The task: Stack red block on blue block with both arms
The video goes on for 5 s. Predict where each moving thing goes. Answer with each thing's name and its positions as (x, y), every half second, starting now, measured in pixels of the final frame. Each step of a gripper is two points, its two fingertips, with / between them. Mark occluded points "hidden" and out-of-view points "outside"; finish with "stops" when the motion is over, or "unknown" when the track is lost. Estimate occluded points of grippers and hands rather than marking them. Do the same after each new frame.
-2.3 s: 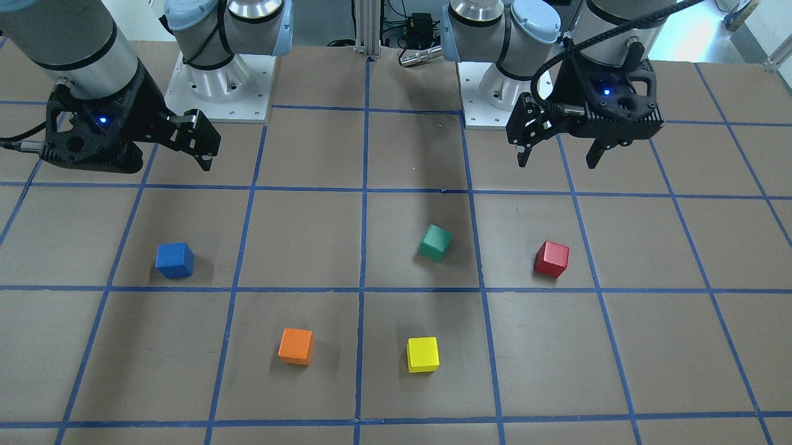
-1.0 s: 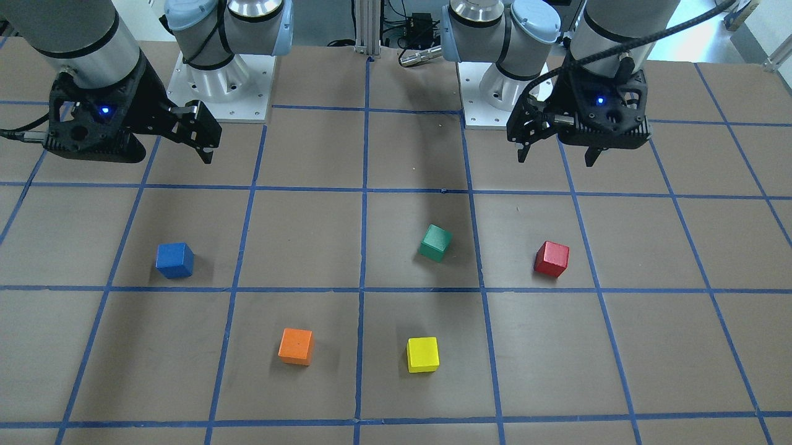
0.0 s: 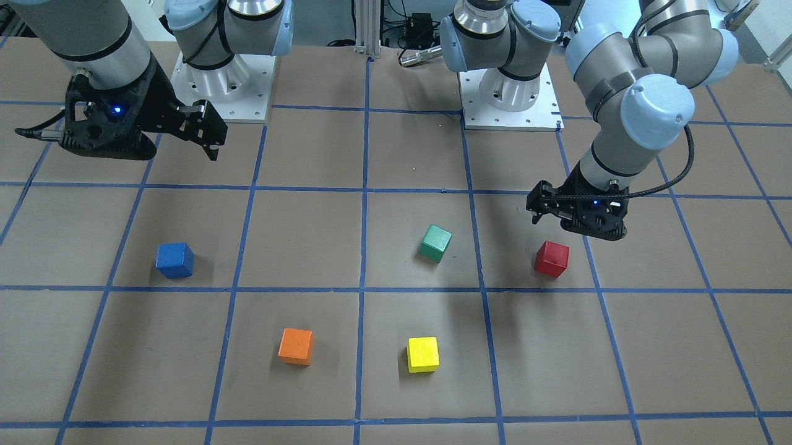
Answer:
red block: (552, 258) (552, 258) (551, 259) (546, 262) (541, 265) (475, 267) (403, 269) (364, 272) (363, 278) stops
robot's left gripper: (582, 230)/(536, 220) (576, 242)/(534, 231) (573, 256)/(532, 245) (569, 261)/(533, 252) (556, 265)/(532, 260) (469, 265)/(442, 264) (391, 266)/(365, 269) (376, 277)/(350, 279) (412, 285)/(368, 283) (506, 254)/(453, 249) (566, 193)/(508, 184)
robot's right gripper: (214, 156)/(152, 152) (215, 156)/(154, 152) (216, 156)/(156, 152) (218, 155)/(157, 151) (218, 155)/(158, 151) (219, 155)/(160, 151) (218, 157)/(159, 153) (217, 159)/(158, 155) (202, 166)/(141, 158) (202, 173)/(141, 165) (261, 199)/(202, 199)

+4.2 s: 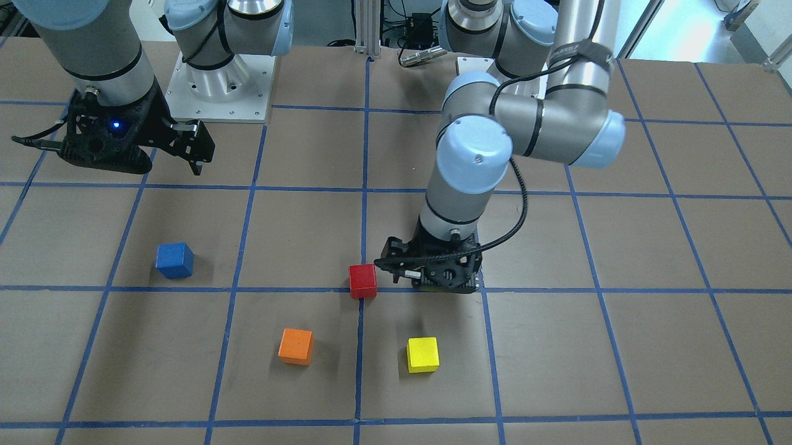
red block: (363, 281) (363, 281) (363, 281) (363, 281) (363, 281) (363, 281) (363, 281) (355, 280) (316, 279) (278, 278) (227, 267)
robot's left gripper: (448, 282)/(399, 279) (541, 225)/(486, 217) (579, 180)/(519, 172) (598, 168)/(534, 164) (594, 168)/(531, 168) (590, 169)/(528, 168) (585, 163)/(524, 163) stops
robot's right gripper: (198, 171)/(136, 163) (217, 175)/(157, 170) (301, 221)/(244, 224) (342, 250)/(291, 254) (367, 266)/(319, 270) (377, 273)/(332, 278) (387, 270)/(344, 277) (385, 273)/(344, 279) (375, 275)/(350, 278) (325, 275)/(296, 276) (246, 264)/(214, 261)

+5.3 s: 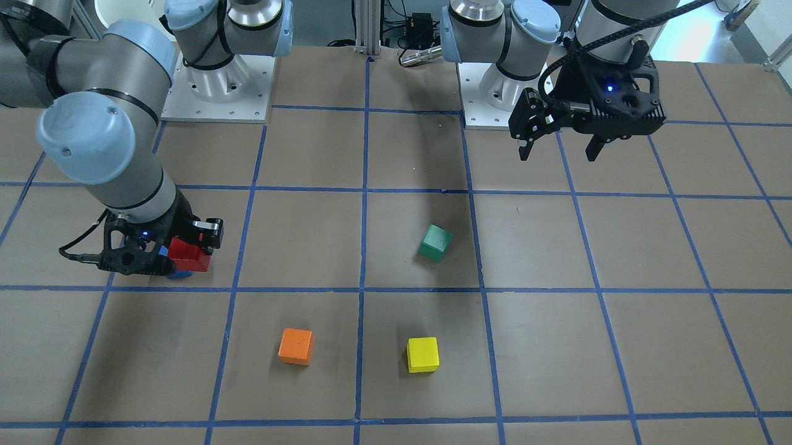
red block: (188, 253) (165, 243) stops
robot's right gripper: (212, 250)/(180, 247) (183, 239)/(153, 238) (182, 241)/(152, 243) (180, 241)/(151, 244) (183, 239)/(155, 242) (183, 242)/(155, 245) (187, 241)/(145, 245) (182, 236)/(132, 240) (175, 210)/(119, 212) (219, 170)/(158, 169) (234, 161)/(173, 160)

